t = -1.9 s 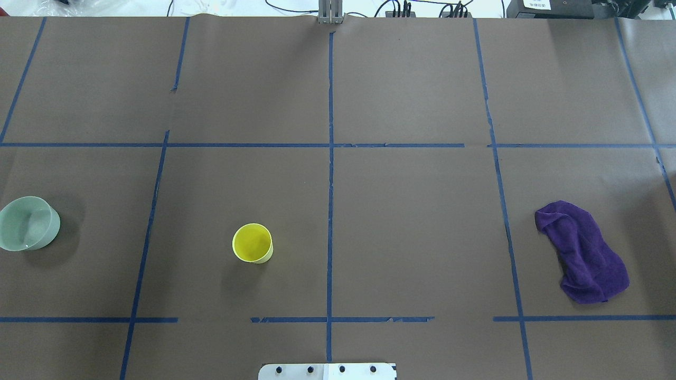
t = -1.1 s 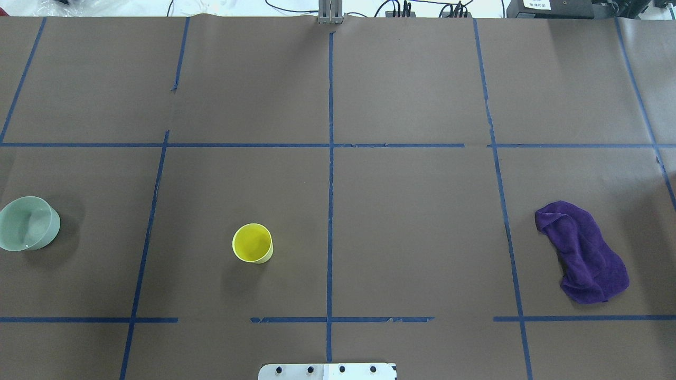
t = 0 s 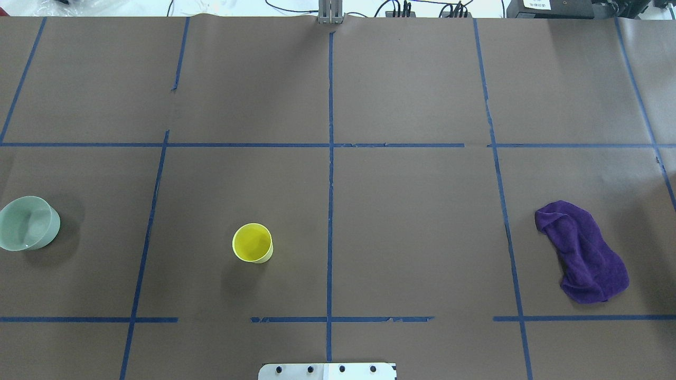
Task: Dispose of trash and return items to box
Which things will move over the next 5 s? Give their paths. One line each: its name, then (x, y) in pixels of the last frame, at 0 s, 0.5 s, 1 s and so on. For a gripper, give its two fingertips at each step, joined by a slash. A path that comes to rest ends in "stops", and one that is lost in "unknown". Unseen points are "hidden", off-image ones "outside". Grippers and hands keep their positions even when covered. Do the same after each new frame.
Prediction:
yellow cup: (252, 244) (252, 244) (252, 244) (252, 244) (252, 245) (231, 213) (165, 163) (49, 146) hidden hidden hidden
robot's left gripper: outside (69, 97)/(108, 109) (158, 180)/(197, 182) (210, 234)/(245, 227) (226, 253)/(248, 248) (222, 224)/(223, 224) (154, 160)/(155, 160) outside outside outside outside

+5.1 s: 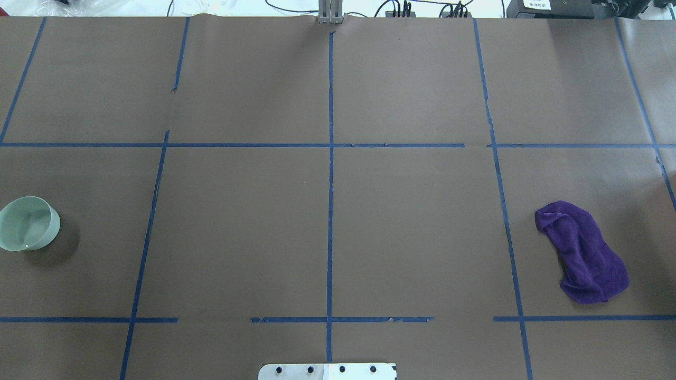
purple cloth: (583, 252) (583, 252) (583, 252) (583, 252) (583, 252) (583, 252) (583, 252) (587, 249) (608, 231) (631, 214) hidden
robot's right gripper: outside outside outside outside (639, 157)/outside (587, 208)/(624, 198) (574, 230)/(608, 217) (577, 230)/(590, 224) (628, 197)/(631, 195) outside outside

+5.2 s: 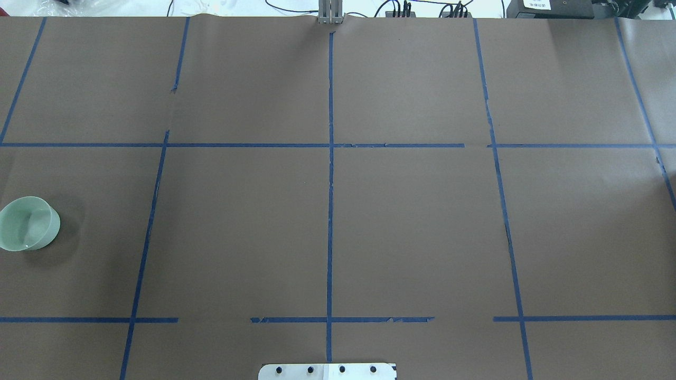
pale green bowl: (29, 224) (29, 224) (29, 224) (29, 224) (29, 224) (20, 219) (11, 214) (3, 210) hidden hidden hidden
robot's left gripper: outside outside outside/(9, 137) outside/(14, 181) outside/(18, 208) (11, 210)/(23, 217) (20, 220)/(21, 220) outside outside outside outside

